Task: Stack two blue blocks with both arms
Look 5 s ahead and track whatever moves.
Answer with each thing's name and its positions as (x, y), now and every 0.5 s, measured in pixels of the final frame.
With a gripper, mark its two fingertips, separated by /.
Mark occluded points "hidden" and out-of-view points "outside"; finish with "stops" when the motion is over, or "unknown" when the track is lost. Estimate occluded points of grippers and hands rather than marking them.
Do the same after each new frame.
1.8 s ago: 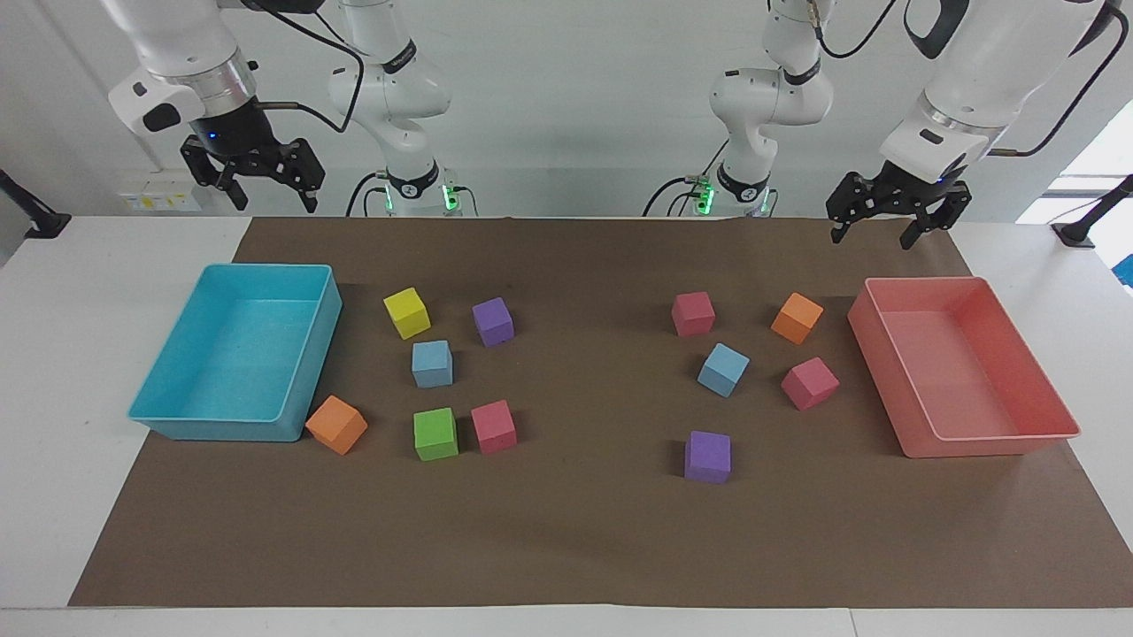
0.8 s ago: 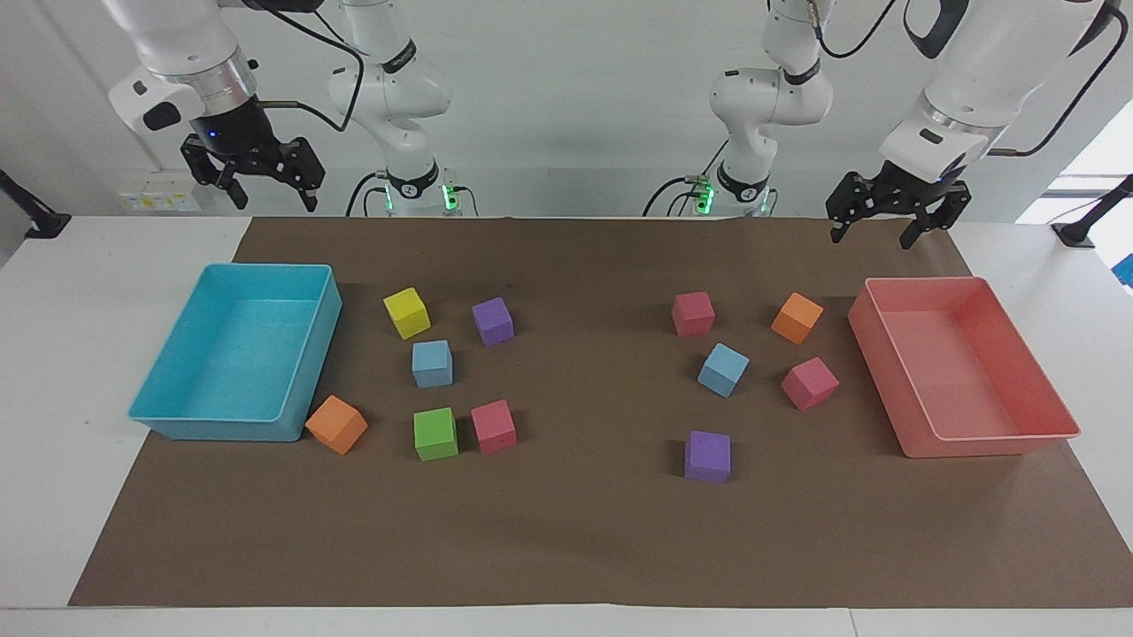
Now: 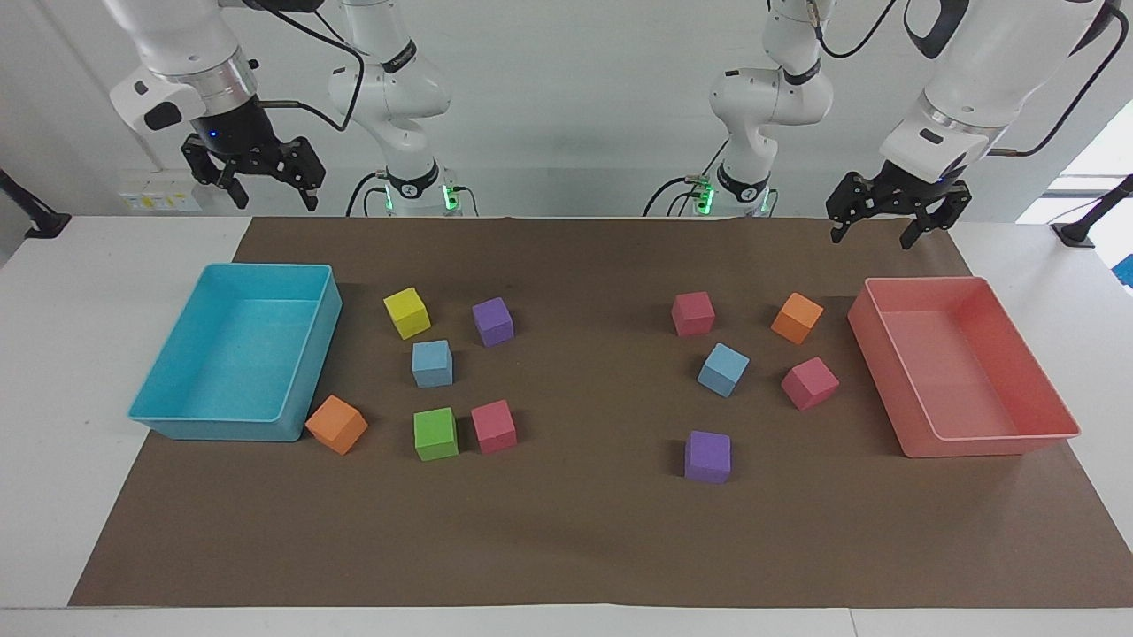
robot's right gripper: (246, 204)/(310, 206) (246, 204)/(310, 206) (247, 204)/(311, 207) (260, 212)/(325, 213) (322, 272)/(383, 271) (366, 326)/(420, 324) (393, 356)/(444, 352) (413, 374)/(462, 371) (414, 372)/(461, 370) (416, 375)/(457, 373) (425, 375)/(456, 375)

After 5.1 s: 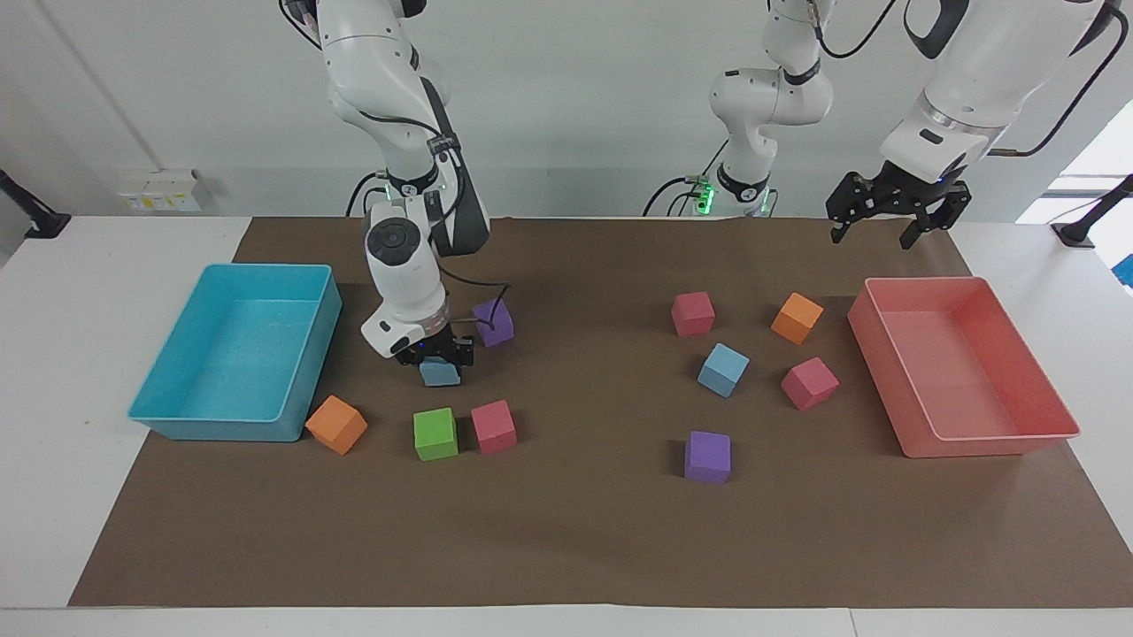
blue block: (439, 363) (454, 352) (501, 344) (567, 347) (596, 348) (620, 350) (616, 350) stops
robot's right gripper: (427, 373)/(457, 374) (437, 362)/(470, 361) (483, 355)/(517, 354) (548, 358)/(581, 357) (581, 364)/(612, 363) (602, 362)/(633, 360) (600, 362)/(630, 362) (598, 362)/(628, 362) (594, 364)/(627, 364) (584, 363)/(632, 364) (581, 351)/(633, 351)

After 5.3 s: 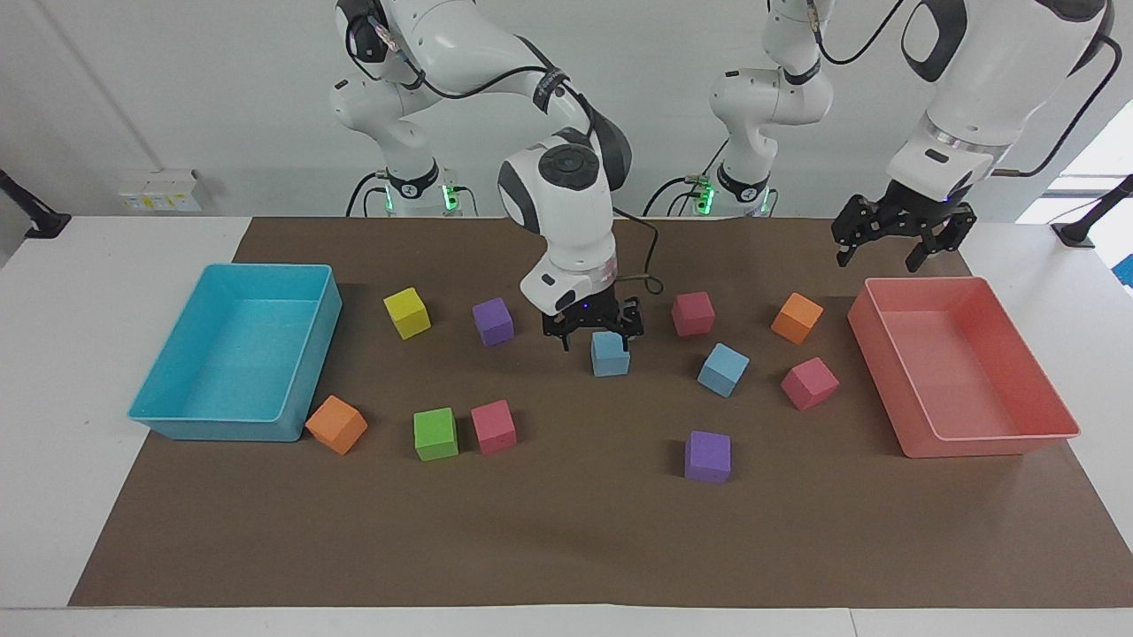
robot's left gripper: (846, 263)/(910, 267) (820, 302)/(882, 307) (790, 338)/(848, 343) (746, 362)/(800, 370) (720, 368)/(771, 378) (716, 363)/(766, 378) (708, 363)/(756, 379) (708, 363)/(756, 379) (709, 365)/(758, 381) (708, 362)/(756, 380) (704, 359)/(750, 378)
robot's right gripper: (569, 349)/(622, 349) (564, 345)/(615, 333) (545, 360)/(578, 341) (561, 359)/(561, 359) (563, 365)/(563, 365) (570, 360)/(571, 360) stops

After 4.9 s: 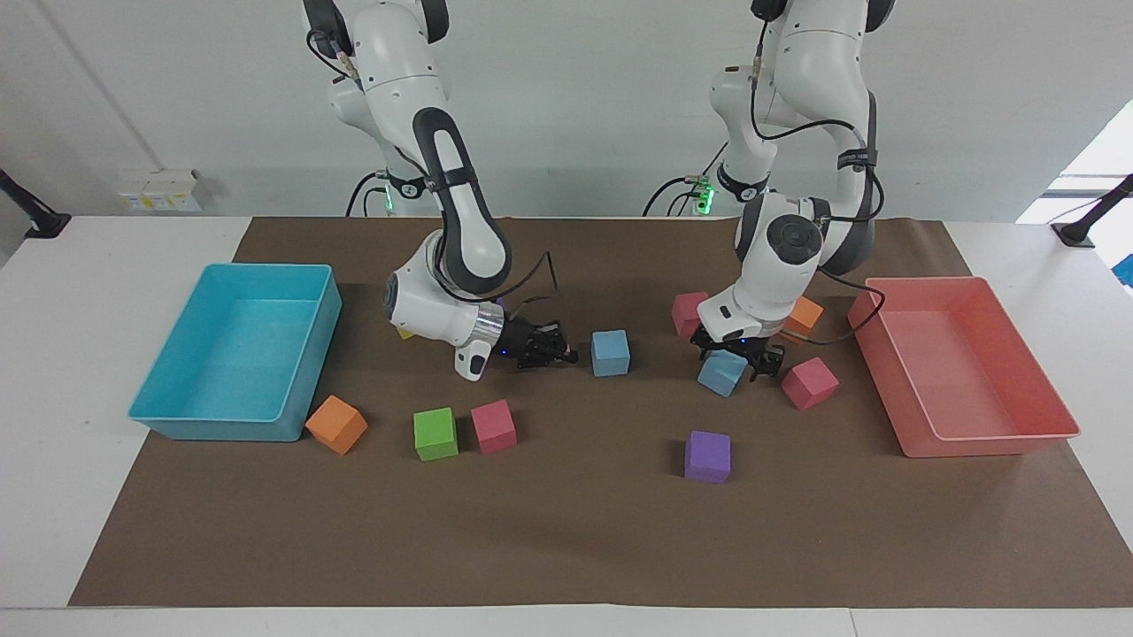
blue block: (722, 370) (722, 370) (717, 369) (711, 368) (645, 342) (619, 332) stops
robot's left gripper: (705, 360)/(751, 379) (701, 359)/(746, 378) (702, 365)/(733, 378) (701, 365)/(735, 376) (622, 341)/(654, 344) (600, 331)/(632, 333) stops

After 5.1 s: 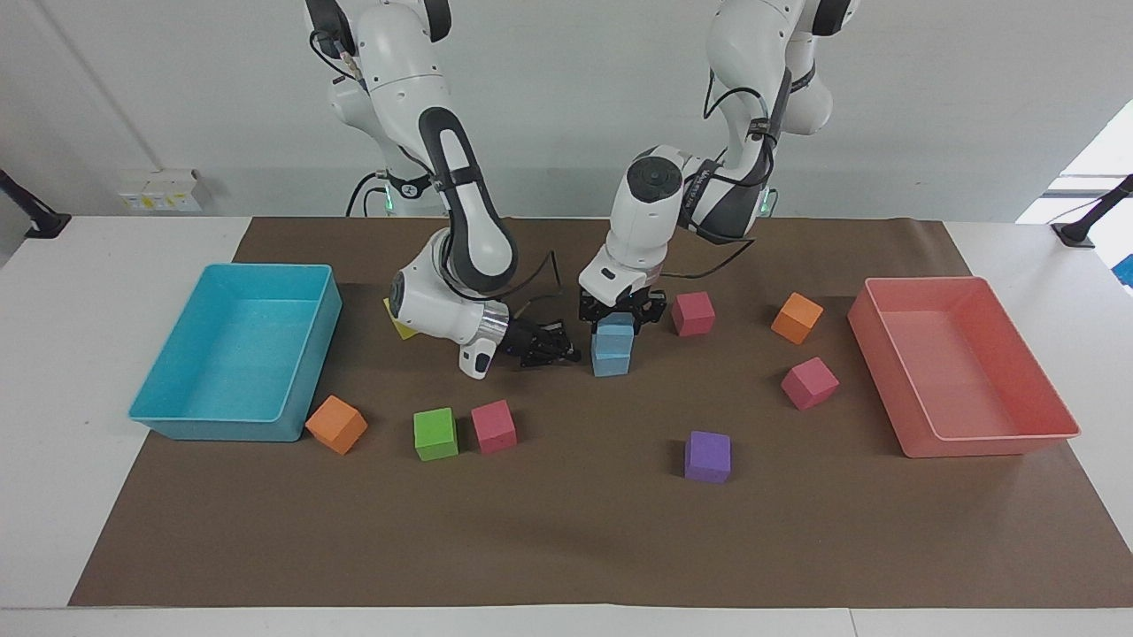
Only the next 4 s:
robot's left gripper: (595, 331)/(633, 332) (594, 331)/(633, 332) (589, 330)/(633, 331) (620, 311)/(671, 314) (746, 279)/(801, 288) (888, 252)/(953, 258) (906, 252)/(974, 260) (886, 233)/(949, 239) (884, 231)/(947, 237)
robot's right gripper: (578, 358)/(578, 358) (577, 359)/(578, 359) (563, 359)/(563, 359) (519, 373)/(543, 357) (452, 376)/(495, 346) (387, 373)/(437, 343) (302, 353)/(362, 330) (261, 307)/(325, 301) (242, 240)/(307, 238)

